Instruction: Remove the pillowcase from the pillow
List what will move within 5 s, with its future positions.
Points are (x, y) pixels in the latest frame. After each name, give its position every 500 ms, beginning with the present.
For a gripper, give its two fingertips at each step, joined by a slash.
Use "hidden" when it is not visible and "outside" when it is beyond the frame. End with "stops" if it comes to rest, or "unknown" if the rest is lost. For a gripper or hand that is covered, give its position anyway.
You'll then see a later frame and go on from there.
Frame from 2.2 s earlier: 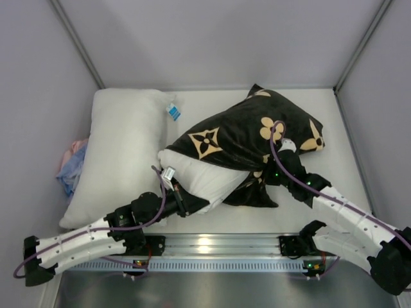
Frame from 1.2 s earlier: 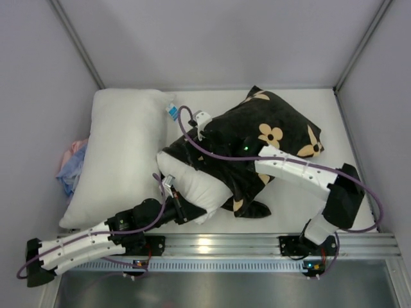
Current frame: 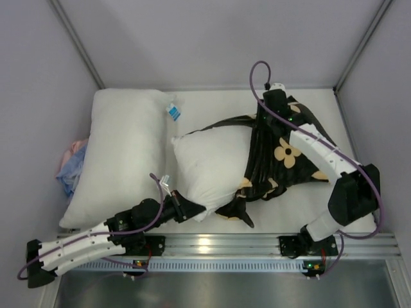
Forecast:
black floral pillowcase: (277, 154) (283, 151) (282, 151) (261, 147) (244, 141) (246, 142) (249, 142) (252, 144) (279, 164) (281, 166) (272, 160)
white pillow with small mark: (248, 160) (252, 157) (249, 155) (225, 152) (208, 157) (210, 160) (209, 162) (212, 162) (230, 167) (230, 168) (223, 164)
robot's left gripper: (205, 208)/(205, 208) (212, 201)/(212, 201) (217, 189)/(217, 189) (177, 183)/(177, 183) (181, 197)/(181, 197) (189, 208)/(189, 208) (191, 214)/(191, 214) (191, 215)/(191, 215) (190, 212)/(190, 212) (189, 210)/(189, 210) (183, 200)/(183, 200)
robot's right gripper: (255, 122)/(260, 122) (248, 163)/(268, 156) (253, 182)/(255, 181) (258, 168)/(258, 168) (249, 170)/(268, 170) (217, 121)/(236, 113) (189, 133)/(206, 121) (200, 129)/(201, 129) (267, 121)/(267, 121) (249, 134)/(273, 133) (252, 175)/(272, 175)

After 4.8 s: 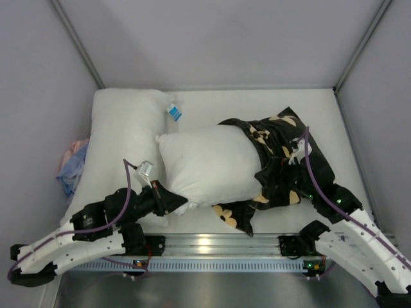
black floral pillowcase: (280, 164) (255, 152) (247, 148) (250, 149) (245, 145) (252, 147) (260, 144) (260, 144) (271, 155) (283, 166) (302, 180)
white pillow with small mark: (229, 166) (211, 160) (206, 158) (205, 158) (195, 162) (199, 164) (207, 167) (207, 168) (216, 170) (226, 171) (235, 177)
plain white pillow: (121, 159) (117, 159) stops
robot's left gripper: (186, 199)/(186, 199) (176, 203)/(176, 203) (176, 204)/(176, 204) (174, 203)/(174, 203) (151, 202)/(151, 202) (167, 205)/(167, 205) (182, 221)/(182, 221) (184, 224)/(184, 224) (184, 224)/(184, 224) (185, 220)/(185, 220) (179, 215)/(179, 215)
robot's right gripper: (255, 174)/(275, 173) (233, 156)/(253, 155) (257, 153)/(280, 150) (259, 167)/(265, 166) (279, 156)/(280, 156) (266, 145)/(288, 149) (235, 121)/(256, 117) (200, 126)/(219, 115) (222, 121)/(222, 120) (264, 120)/(265, 120) (292, 131)/(293, 131)

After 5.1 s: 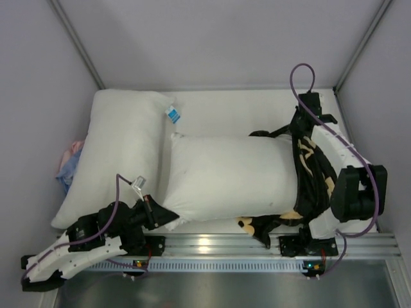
black floral pillowcase: (305, 183) (301, 187) (279, 189) (275, 190) (266, 194) (261, 197) (255, 191) (238, 171) (235, 155) (239, 154) (232, 152)
white pillow with small mark: (236, 178) (230, 180) (207, 181) (199, 182) (185, 185) (181, 186) (179, 180) (166, 167) (170, 166) (170, 166) (162, 170)
plain white pillow: (116, 160) (116, 160) (114, 160) (113, 160) (112, 161) (111, 161) (110, 160) (107, 157) stops
robot's left gripper: (177, 215)/(177, 215) (175, 217)/(175, 217) (147, 204)/(147, 204) (134, 208)/(134, 208) (94, 214)/(94, 214) (104, 211)/(104, 211) (129, 209)/(129, 209) (135, 210)/(135, 210) (139, 213)/(139, 213) (134, 212)/(134, 212) (119, 215)/(119, 215)
robot's right gripper: (291, 130)/(293, 131) (262, 134)/(285, 134) (265, 163)/(280, 164) (268, 160)/(269, 161) (273, 160)/(274, 160) (259, 164)/(279, 162) (239, 204)/(254, 197) (204, 158)/(224, 153) (230, 158)/(252, 153) (238, 177)/(259, 173) (247, 171)/(248, 171)

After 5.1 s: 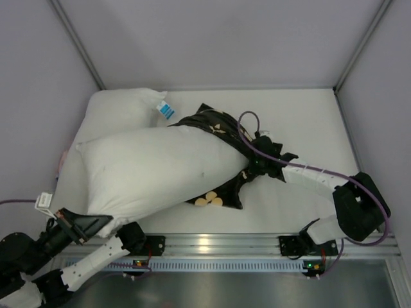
black floral pillowcase: (230, 151) (246, 149) (261, 142) (275, 135) (313, 137) (320, 154) (320, 164) (334, 159) (344, 151) (347, 152) (358, 153)
white pillow with small mark: (161, 171) (171, 191) (171, 192) (172, 192) (187, 195) (186, 195) (192, 192) (215, 180) (236, 165) (249, 162) (267, 150)
plain white pillow: (107, 159) (109, 160) (109, 160) (109, 160) (115, 157) (116, 157) (117, 156) (123, 151) (130, 150) stops
robot's left gripper: (109, 216)/(109, 216) (86, 219)/(86, 219) (105, 212)/(105, 212) (89, 217)/(89, 217) (111, 211)/(111, 211) (109, 211)/(109, 211) (113, 210)/(113, 210) (153, 200)/(153, 200) (200, 171)/(200, 171) (216, 163)/(216, 163) (203, 160)/(203, 160)
robot's right gripper: (250, 168)/(251, 168) (271, 160)/(272, 160) (262, 158)/(264, 158) (306, 116)/(307, 116) (374, 97)/(375, 98) (392, 115)/(393, 116) (341, 121)/(364, 138) (236, 150)/(254, 148) (237, 151)/(259, 148) (241, 150)/(262, 148) (259, 140)/(281, 142)

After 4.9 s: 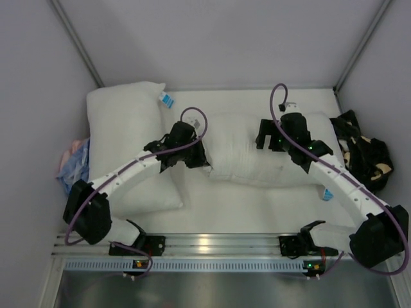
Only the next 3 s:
black floral pillowcase: (358, 153) (355, 153) (348, 153) (348, 153) (348, 153) (348, 153) (355, 154)
white pillow with small mark: (270, 150) (256, 149) (244, 171) (247, 180) (247, 179) (269, 155) (281, 153)
robot's left gripper: (211, 164)/(211, 164) (185, 138)/(185, 138) (169, 133)/(183, 125) (169, 142)/(181, 138) (212, 198)/(213, 198) (239, 161)/(239, 161) (223, 162)/(242, 159)
robot's right gripper: (256, 140)/(279, 141) (237, 153)/(257, 153) (212, 173)/(232, 165) (251, 164)/(274, 160) (255, 176)/(277, 175) (266, 158)/(288, 162) (287, 144)/(311, 151)

